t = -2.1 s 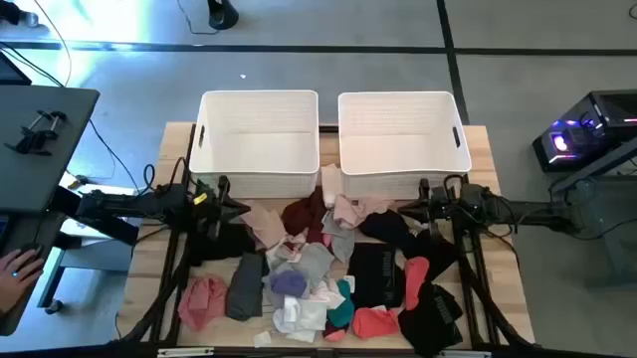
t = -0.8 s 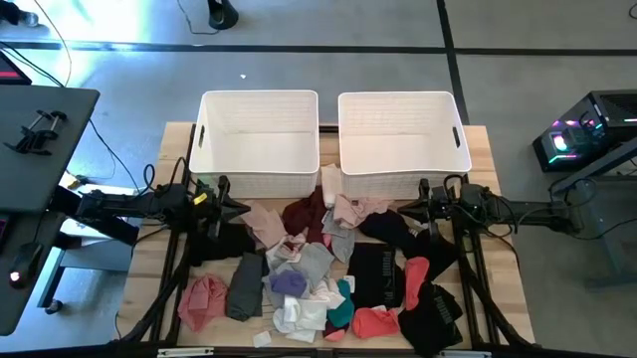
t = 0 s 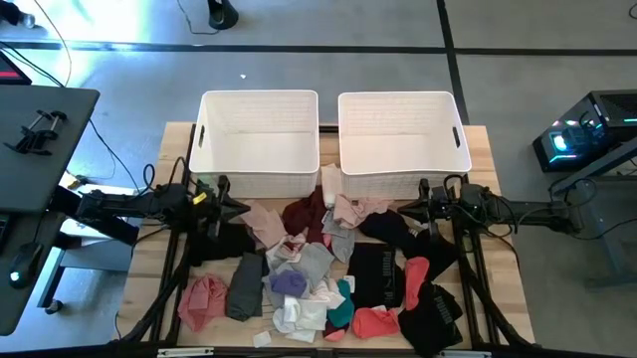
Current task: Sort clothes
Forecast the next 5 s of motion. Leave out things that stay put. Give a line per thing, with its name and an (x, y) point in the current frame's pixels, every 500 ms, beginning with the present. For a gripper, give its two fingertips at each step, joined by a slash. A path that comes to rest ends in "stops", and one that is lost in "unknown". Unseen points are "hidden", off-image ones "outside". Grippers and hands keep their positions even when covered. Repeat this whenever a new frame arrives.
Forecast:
robot's left gripper: (250, 208)/(250, 208) (234, 187)/(234, 187) (247, 185)/(247, 185) (260, 242)/(260, 242) (254, 234)/(259, 239) (259, 229)/(263, 233) (261, 229)/(261, 229) (271, 219)/(274, 223) (274, 227)/(277, 236) (280, 232)/(281, 233) (279, 226)/(281, 228)

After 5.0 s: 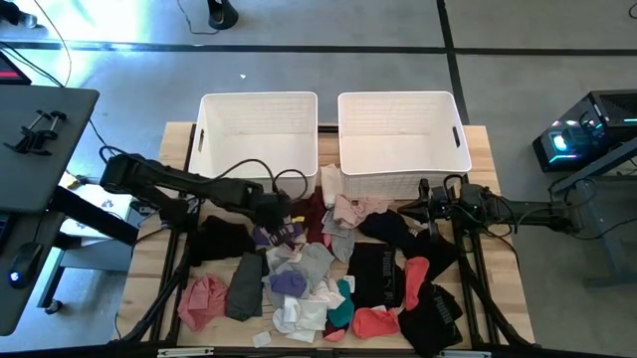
light pink sock: hidden hidden hidden (304, 171) (277, 130) (260, 160) (257, 166) stops
purple sock: (278, 233) (278, 233) (278, 233) (278, 233) (278, 233) (278, 233) (278, 233) (278, 233) (278, 233) (278, 204) (278, 167)
robot's left gripper: (279, 226)/(281, 228) (283, 227)/(286, 230) (295, 231)/(296, 231) (301, 133)/(301, 133) (271, 124)/(271, 124) (265, 132)/(271, 137) (286, 175)/(284, 187) (289, 234)/(291, 241) (287, 238)/(290, 242) (283, 239)/(283, 239) (307, 202)/(307, 203)

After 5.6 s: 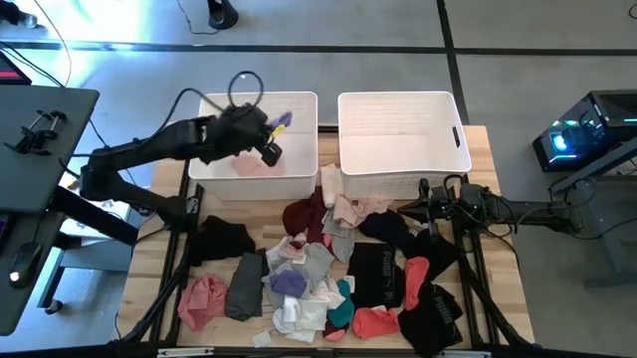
purple sock: (279, 123) (277, 167) (277, 174) stops
pink and maroon sock: (293, 247) (293, 247) (293, 247) (293, 247) (293, 247) (299, 240) (308, 232) (284, 125) (289, 156) (293, 175) (293, 175)
robot's left gripper: (273, 130)/(274, 131) (273, 129)/(276, 131) (272, 135)/(280, 140) (288, 219)/(287, 226) (284, 252)/(287, 255) (295, 260)/(296, 262) (310, 227)/(310, 227) (281, 122)/(281, 122) (283, 136)/(287, 143) (282, 233)/(282, 239) (288, 262)/(286, 268)

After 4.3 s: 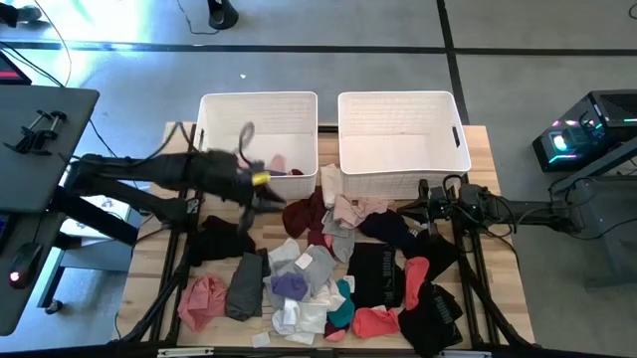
purple sock: (290, 286) (290, 286) (290, 288) (292, 293) (293, 291) (293, 284) (301, 266) (301, 186) (271, 134) (265, 155) (263, 157)
robot's left gripper: (285, 206)/(285, 212) (287, 254)/(286, 260) (288, 274)/(286, 280) (291, 288)/(288, 294) (293, 289)/(289, 302) (282, 294)/(281, 297) (298, 272)/(298, 273) (298, 178)/(298, 178) (269, 133)/(270, 133) (263, 125)/(269, 130) (278, 118)/(281, 125)

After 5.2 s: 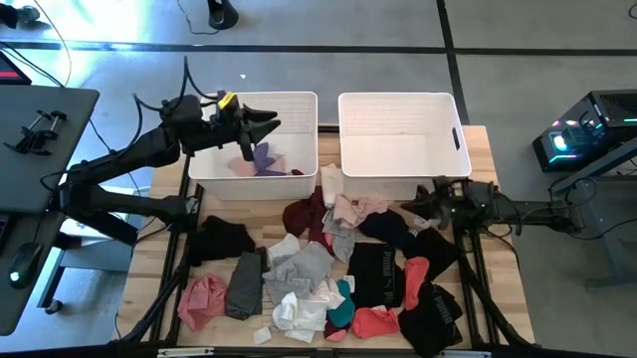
dark navy garment: (386, 228) (386, 228) (386, 228) (386, 228) (389, 230) (391, 232) (395, 206) (400, 180) (403, 159) stops
robot's left gripper: (278, 115)/(281, 122) (278, 115)/(281, 120) (278, 119)/(281, 126) (277, 128)/(280, 136) stops
robot's right gripper: (400, 206)/(400, 206) (440, 194)/(440, 194) (407, 202)/(407, 202) (397, 231)/(403, 226) (394, 235)/(401, 230) (403, 228)/(404, 227) (414, 125)/(415, 125) (414, 131)/(421, 128) (393, 149)/(402, 142) (408, 240)/(414, 232) (431, 249)/(441, 246)

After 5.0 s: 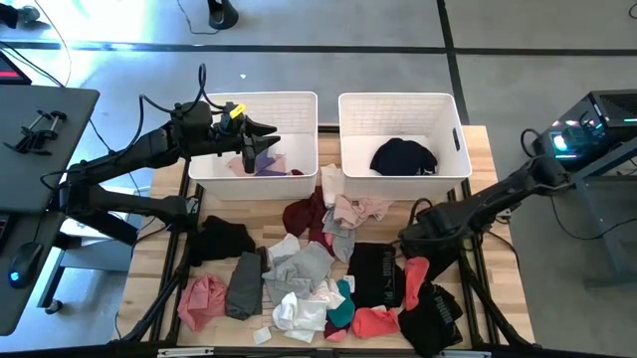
black garment with white tag: (430, 251) (425, 246) (411, 210) (408, 166) (413, 139) (401, 158) stops
robot's right gripper: (431, 249)/(441, 246) (422, 243)/(423, 242) (419, 228)/(419, 228) (420, 134)/(420, 134) (421, 130)/(426, 128) (409, 145)/(420, 140) (382, 209)/(386, 199) (378, 239)/(381, 228) (382, 268)/(382, 258) (380, 271)/(377, 258) (381, 271)/(375, 253)

